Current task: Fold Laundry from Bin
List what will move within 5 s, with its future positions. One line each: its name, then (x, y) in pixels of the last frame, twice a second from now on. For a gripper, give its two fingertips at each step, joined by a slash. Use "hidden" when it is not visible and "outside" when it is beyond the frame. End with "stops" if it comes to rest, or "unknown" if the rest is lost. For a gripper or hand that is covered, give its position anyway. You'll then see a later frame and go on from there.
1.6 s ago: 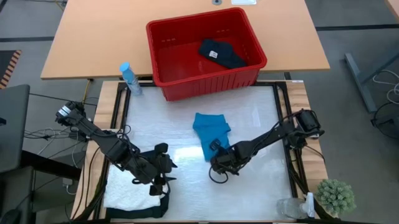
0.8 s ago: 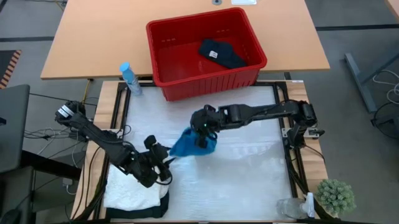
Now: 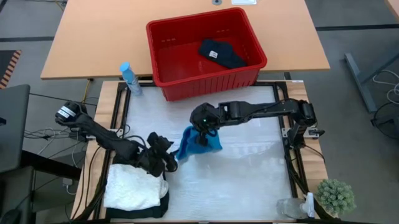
blue shorts: (198, 141) (198, 141) (198, 142) (197, 144) (191, 160) (198, 171) (205, 156) (209, 142) (211, 136) (213, 130) (212, 131)
robot's left gripper: (175, 142)/(180, 149) (177, 144)/(182, 150) (179, 156)/(182, 161) (177, 153)/(177, 153) (173, 164)/(173, 164) (173, 164)/(173, 164) (181, 146)/(181, 146) (184, 125)/(186, 130) (195, 127)/(196, 135) (198, 138)/(199, 143) (195, 144)/(196, 149)
robot's right gripper: (193, 128)/(193, 128) (192, 127)/(193, 126) (193, 126)/(193, 125) (204, 127)/(204, 126) (214, 148)/(215, 147) (213, 151)/(213, 150) (216, 131)/(216, 131) (217, 117)/(217, 117) (218, 105)/(218, 105) (222, 101)/(227, 98) (227, 129)/(228, 123)

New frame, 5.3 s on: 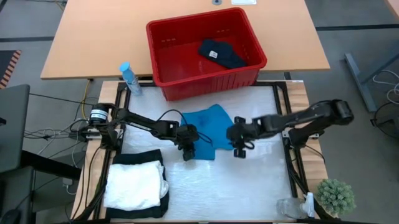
blue shorts: (211, 132) (211, 132) (211, 136) (211, 140) (212, 142) (212, 142) (213, 143) (213, 142) (210, 142) (204, 142) (204, 144)
robot's left gripper: (195, 145)/(196, 151) (195, 145)/(196, 150) (195, 145)/(196, 150) (194, 146)/(196, 150) (194, 145)/(196, 150) (194, 146)/(196, 151) (195, 147)/(197, 152) (196, 145)/(198, 149) (200, 141)/(203, 145) (187, 139)/(189, 143) (191, 141)/(191, 141)
robot's right gripper: (228, 143)/(228, 137) (225, 151)/(225, 145) (225, 149)/(225, 149) (226, 153)/(226, 152) (228, 162)/(228, 156) (235, 148)/(239, 143) (233, 134)/(239, 128) (231, 135)/(237, 131) (232, 134)/(232, 134) stops

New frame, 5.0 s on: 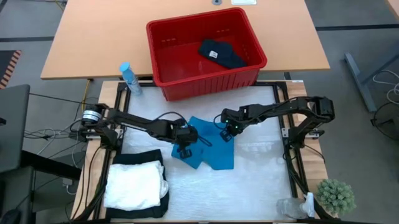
robot's left gripper: (191, 141)/(191, 141) (190, 149)/(190, 149) (194, 124)/(195, 130) (196, 126)/(196, 126) (196, 118)/(196, 119) (186, 137)/(186, 137) (183, 145)/(183, 145) (184, 146)/(184, 146) (183, 146)/(183, 146) (187, 153)/(187, 153) (196, 163)/(196, 163)

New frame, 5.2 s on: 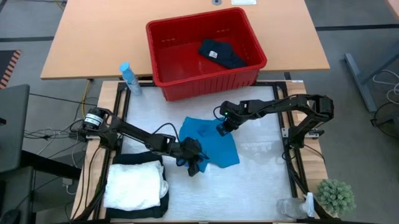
robot's left gripper: (204, 160)/(204, 160) (198, 133)/(198, 133) (195, 131)/(195, 131) (198, 127)/(198, 127) (199, 125)/(199, 125) (182, 145)/(182, 145) (184, 153)/(184, 153) (197, 167)/(197, 167) (208, 164)/(208, 164) (203, 129)/(203, 129) (203, 132)/(203, 132)
robot's right gripper: (224, 130)/(224, 130) (222, 128)/(223, 128) (219, 126)/(219, 125) (215, 124)/(215, 124) (211, 125)/(212, 125) (212, 127)/(212, 127) (212, 127)/(212, 127) (212, 127)/(212, 127) (215, 125)/(215, 125) stops

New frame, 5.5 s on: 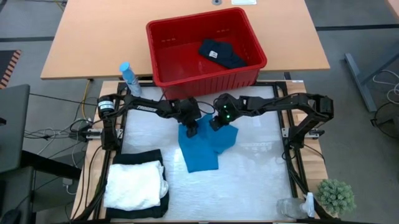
blue shorts: (205, 142) (204, 142) (203, 142) (203, 140) (204, 138) (204, 139) (204, 140) (206, 142) (208, 144) (218, 143) (224, 142)
robot's left gripper: (198, 126)/(198, 126) (200, 126)/(200, 126) (200, 124)/(200, 124) (200, 121)/(200, 121) (200, 121)/(200, 121) (200, 120)/(200, 120) (199, 123)/(199, 123) (200, 120)/(200, 120) (198, 119)/(198, 119) (193, 140)/(193, 140) (195, 147)/(195, 147)
robot's right gripper: (210, 126)/(210, 126) (206, 131)/(207, 131) (203, 136)/(204, 135) (202, 141)/(203, 138) (226, 135)/(228, 132) (214, 151)/(216, 145) (206, 160)/(206, 159) (210, 161)/(210, 161) (222, 165)/(222, 165) (243, 157)/(243, 157) (237, 145)/(237, 145)

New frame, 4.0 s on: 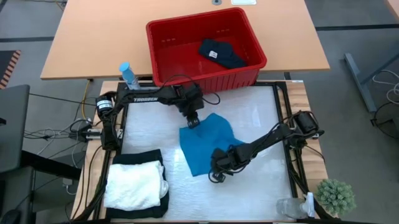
blue shorts: (208, 144) (218, 143) (224, 142) (225, 144) (225, 144) (225, 144) (225, 144) (225, 143) (224, 142) (223, 141) (219, 144)
robot's left gripper: (198, 119)/(198, 119) (193, 140)/(193, 140) (195, 147)/(195, 147) (198, 155)/(198, 155) (198, 156)/(198, 156) (197, 152)/(197, 152) (207, 146)/(207, 146) (203, 149)/(203, 149) (197, 144)/(197, 144) (194, 145)/(194, 145) (193, 151)/(193, 151)
robot's right gripper: (222, 165)/(222, 165) (243, 157)/(243, 157) (237, 145)/(237, 145) (232, 174)/(232, 174) (239, 170)/(239, 170) (238, 174)/(238, 174) (238, 174)/(238, 174) (238, 175)/(238, 175) (238, 176)/(238, 176) (245, 172)/(249, 170) (227, 176)/(227, 176)

